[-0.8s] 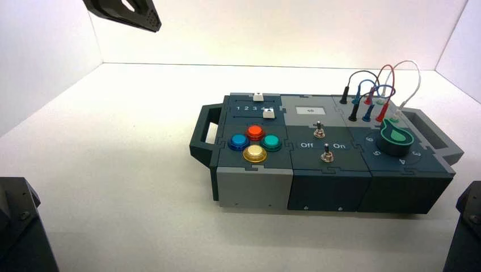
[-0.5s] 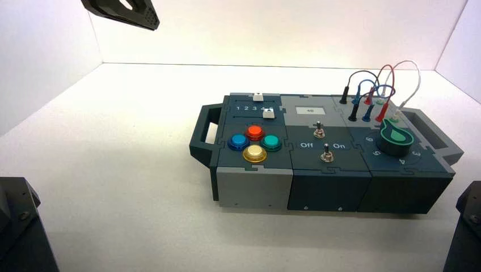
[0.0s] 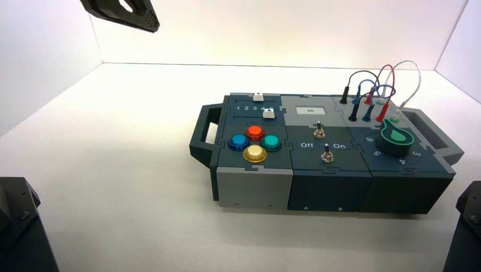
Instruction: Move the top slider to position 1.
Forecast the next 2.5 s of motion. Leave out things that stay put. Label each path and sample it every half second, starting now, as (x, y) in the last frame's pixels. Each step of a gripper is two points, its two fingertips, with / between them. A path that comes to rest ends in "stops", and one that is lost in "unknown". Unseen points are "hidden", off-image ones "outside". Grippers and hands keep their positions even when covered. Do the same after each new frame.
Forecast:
robot's left gripper: (145, 24)/(145, 24) (200, 6)/(200, 6) (260, 63)/(260, 63) (278, 85)/(278, 85) (276, 91)/(277, 91) (271, 90)/(271, 90)

